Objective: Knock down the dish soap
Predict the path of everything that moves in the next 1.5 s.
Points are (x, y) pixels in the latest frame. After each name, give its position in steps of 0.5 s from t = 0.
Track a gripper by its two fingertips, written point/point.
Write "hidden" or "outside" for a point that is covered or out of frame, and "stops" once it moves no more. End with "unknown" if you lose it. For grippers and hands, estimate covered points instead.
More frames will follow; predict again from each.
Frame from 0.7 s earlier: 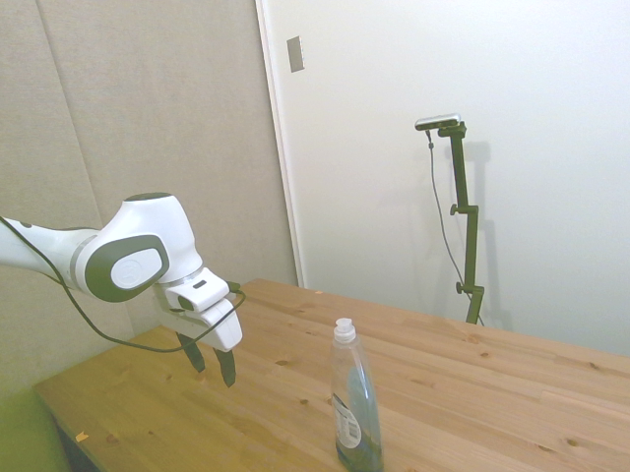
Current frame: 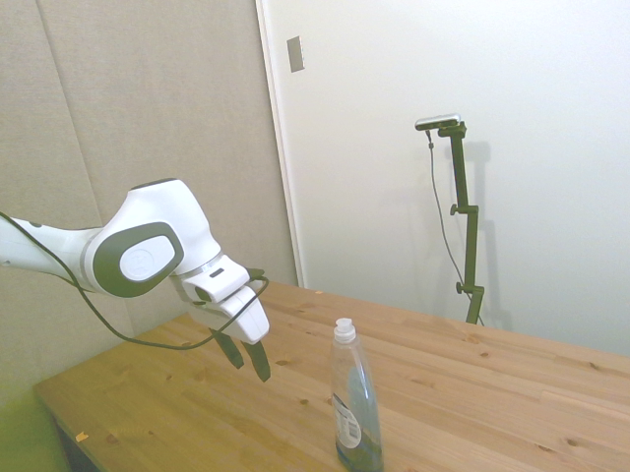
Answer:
clear dish soap bottle: (356, 403) (356, 403) (359, 402) (394, 401)
robot gripper: (239, 367)/(265, 381) (285, 390)/(299, 399) (326, 386)/(330, 389) (385, 349)/(388, 350)

